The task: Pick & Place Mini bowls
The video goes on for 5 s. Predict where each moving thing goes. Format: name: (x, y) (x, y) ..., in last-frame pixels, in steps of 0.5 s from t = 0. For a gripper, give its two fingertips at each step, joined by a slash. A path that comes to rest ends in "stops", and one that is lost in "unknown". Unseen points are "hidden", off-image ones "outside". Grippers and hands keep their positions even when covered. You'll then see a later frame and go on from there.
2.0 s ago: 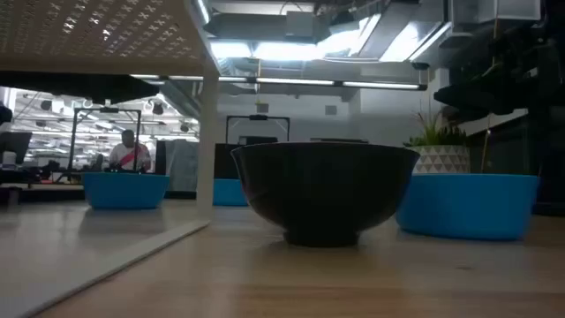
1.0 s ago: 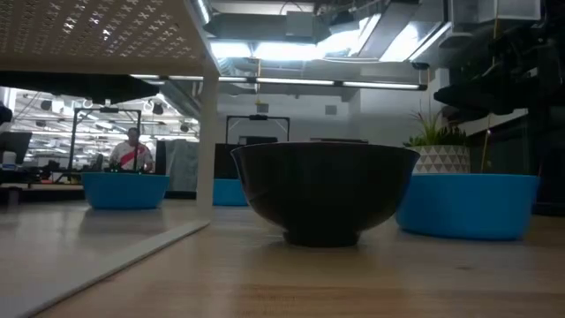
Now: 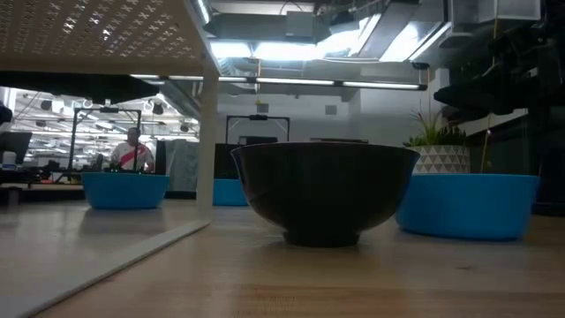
robot's right gripper: (431, 92)/(428, 94) (444, 52)/(440, 55) (417, 47)/(413, 51) (362, 15)/(358, 21) (300, 20)/(296, 26) (256, 8)/(257, 21) (234, 70)/(237, 74) (265, 102)/(268, 105) (274, 122)/(282, 124) (282, 163)/(289, 160) (286, 184)/(291, 179)

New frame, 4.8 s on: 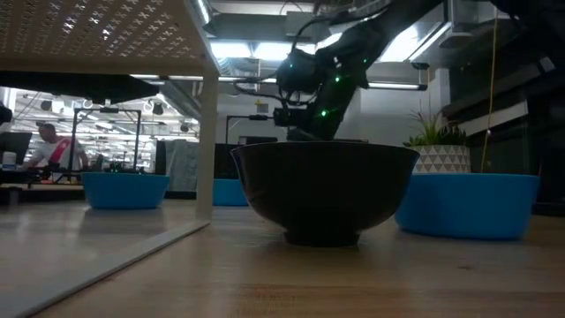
robot's right gripper: (284, 177)/(290, 173) (288, 182)/(289, 181) (293, 177)/(293, 177) (285, 132)/(285, 132) (257, 63)/(257, 63) outside outside outside outside outside outside

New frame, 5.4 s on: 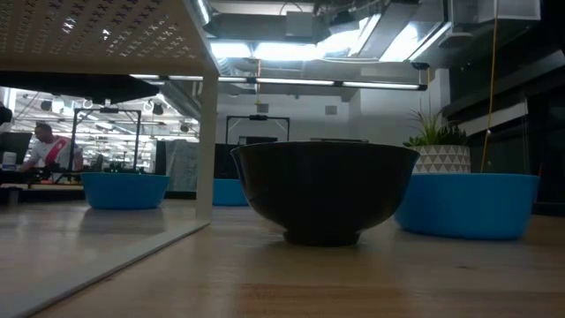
robot's right gripper: outside outside outside outside outside outside outside outside outside (304, 5)/(316, 24) (358, 57)/(366, 64)

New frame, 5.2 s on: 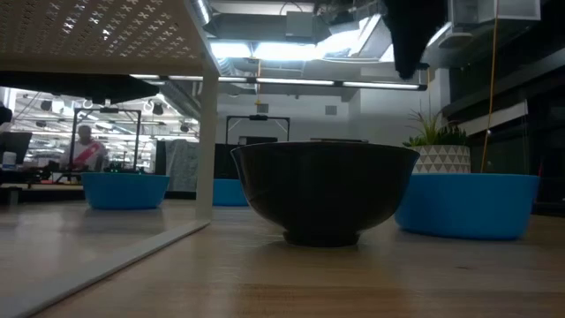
blue mini bowl: (467, 206) (467, 206) (467, 206) (467, 206) (468, 205) (445, 165) (358, 69) hidden hidden hidden hidden
robot's right gripper: (376, 77)/(384, 83) (431, 141)/(432, 151) (431, 169)/(429, 173) (435, 201)/(428, 197) (429, 199)/(429, 198) (400, 141)/(400, 142) (314, 22)/(314, 22) outside outside outside outside

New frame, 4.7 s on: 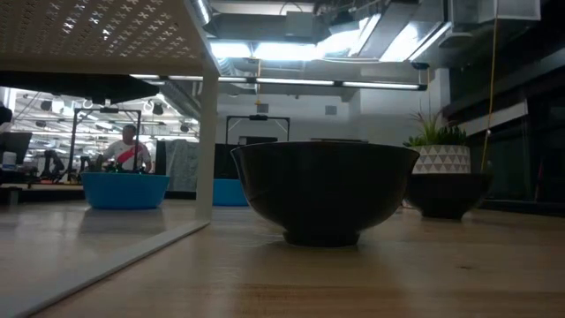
robot's right gripper: outside outside outside outside outside outside/(173, 5) (198, 24)/(200, 28) (223, 59)/(224, 60) (232, 117)/(234, 115) (233, 153)/(233, 147) (236, 179)/(235, 172)

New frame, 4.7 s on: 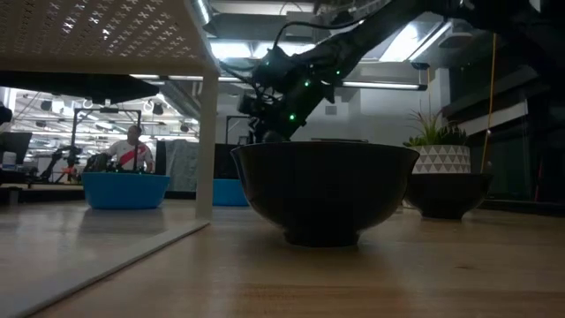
blue mini bowl: (237, 193) (241, 189) (246, 185) (256, 125) hidden hidden hidden hidden hidden hidden hidden
robot's right gripper: (235, 165)/(234, 158) (236, 178)/(235, 173) (242, 168)/(242, 167) (251, 112)/(251, 112) (226, 29)/(226, 29) outside outside outside outside outside outside

